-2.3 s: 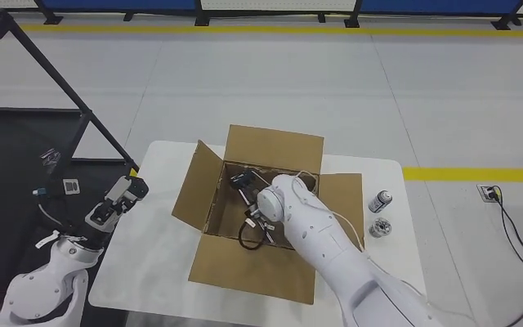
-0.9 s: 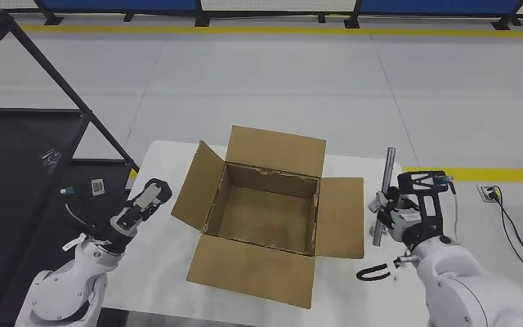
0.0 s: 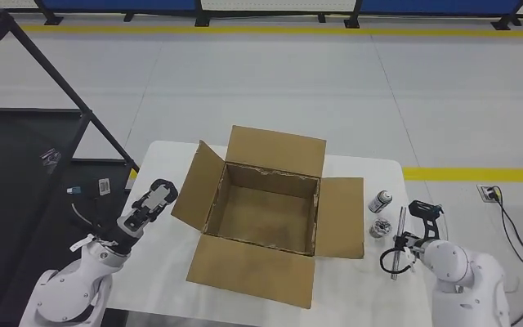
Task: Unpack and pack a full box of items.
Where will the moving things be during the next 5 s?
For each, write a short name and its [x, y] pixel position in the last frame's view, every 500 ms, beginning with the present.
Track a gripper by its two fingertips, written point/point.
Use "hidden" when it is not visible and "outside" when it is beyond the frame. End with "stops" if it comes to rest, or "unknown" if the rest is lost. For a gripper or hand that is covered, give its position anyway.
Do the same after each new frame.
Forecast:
robot's left gripper: [170, 184]/[165, 188] [167, 186]/[162, 190] [168, 187]/[165, 192] [164, 188]/[158, 193] [158, 189]/[151, 194] [151, 190]/[143, 196] [146, 192]/[137, 198] [158, 187]/[150, 194] [157, 187]/[149, 193] [146, 187]/[137, 191] [146, 187]/[137, 191]
robot's right gripper: [397, 238]/[398, 238] [390, 236]/[395, 238] [389, 228]/[409, 235] [357, 205]/[396, 208] [326, 208]/[358, 204] [312, 199]/[347, 194] [315, 192]/[353, 186] [360, 219]/[410, 213] [363, 218]/[413, 215] [386, 239]/[438, 242] [390, 243]/[419, 246]

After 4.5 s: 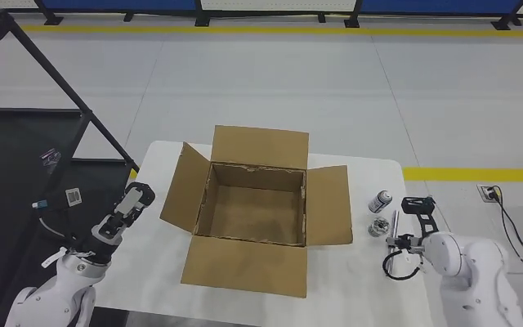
metal rod: [391, 243] [391, 243] [391, 243] [391, 243] [392, 243] [399, 232] [407, 219] [388, 184] [347, 163] [314, 163] [271, 164]
robot's right gripper: [385, 240]/[437, 243] [389, 242]/[418, 246] [386, 239]/[409, 246] [386, 238]/[404, 245] [386, 237]/[400, 243] [387, 238]/[400, 243] [400, 229]/[401, 229] [400, 171]/[400, 172] [332, 160]/[333, 160] [332, 161]/[333, 161] [265, 161]/[266, 160]

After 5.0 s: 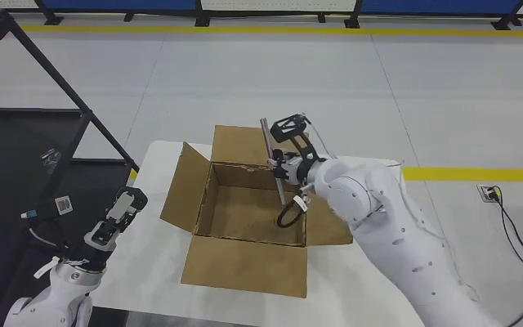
metal rod: [273, 162] [251, 195] [258, 214] [258, 218] [258, 222] stops
robot's right gripper: [270, 160]/[271, 160] [245, 193]/[246, 193] [251, 211]/[252, 211] [256, 220]/[257, 219] [251, 227]/[262, 216] [235, 208]/[248, 195] [218, 191]/[234, 171] [248, 196]/[289, 163] [346, 204]/[400, 198] [362, 223]/[407, 231] [357, 219]/[398, 230]

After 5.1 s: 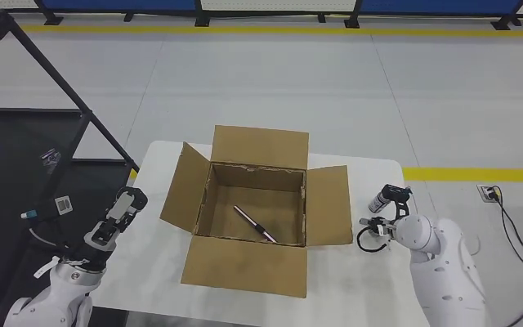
round metal part: [378, 226] [383, 211] [350, 178] [279, 174] [258, 203] stops
robot's right gripper: [358, 220]/[396, 231] [377, 214]/[393, 219] [355, 162]/[375, 160] [251, 188]/[264, 177] [245, 218]/[256, 207] [248, 214]/[261, 202] [241, 215]/[267, 193] [222, 206]/[252, 175] [249, 184]/[289, 156] [347, 181]/[399, 178] [361, 196]/[406, 204]

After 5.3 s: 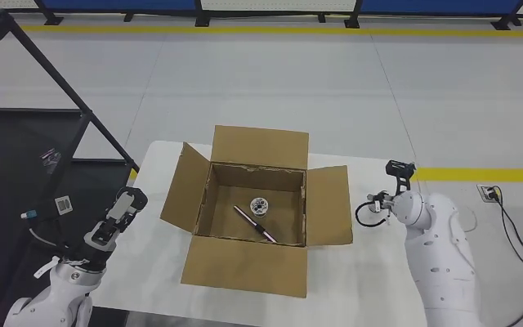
small spray can: [380, 201] [374, 175] [328, 163] [287, 184] [279, 204] stops
robot's left gripper: [137, 191]/[128, 196] [137, 191]/[128, 196] [137, 191]/[128, 196] [137, 191]/[128, 196] [137, 191]/[128, 196] [137, 191]/[128, 196] [130, 193]/[125, 193] [162, 205]/[173, 209] [194, 209]/[209, 215] [210, 211]/[228, 214] [207, 209]/[225, 205]
robot's right gripper: [366, 196]/[400, 205] [378, 181]/[388, 184] [331, 146]/[343, 143] [275, 188]/[284, 180] [277, 207]/[285, 200] [268, 213]/[288, 196] [259, 200]/[293, 173] [280, 179]/[319, 160] [323, 180]/[361, 181] [318, 185]/[346, 184] [290, 181]/[310, 167]

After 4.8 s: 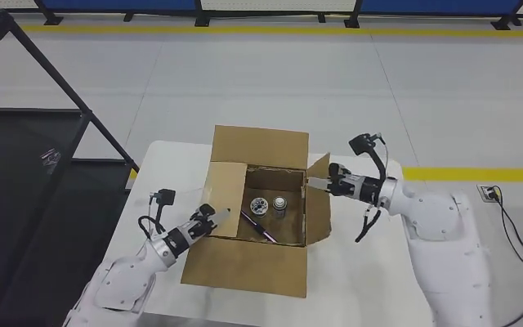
robot's left gripper: [210, 210]/[228, 210] [206, 208]/[224, 203] [206, 210]/[225, 203] [203, 203]/[218, 197] [162, 219]/[169, 216] [177, 269]/[176, 264] [193, 270]/[184, 264] [192, 259]/[167, 249] [192, 241]/[161, 228] [193, 223]/[168, 209] [202, 214]/[190, 202]
robot's right gripper: [306, 182]/[329, 171] [263, 185]/[286, 170] [250, 195]/[275, 180] [249, 192]/[274, 177] [251, 180]/[276, 164] [274, 148]/[300, 149] [296, 141]/[318, 150] [301, 147]/[311, 156] [306, 146]/[309, 151] [305, 144]/[305, 142] [285, 156]/[291, 146]

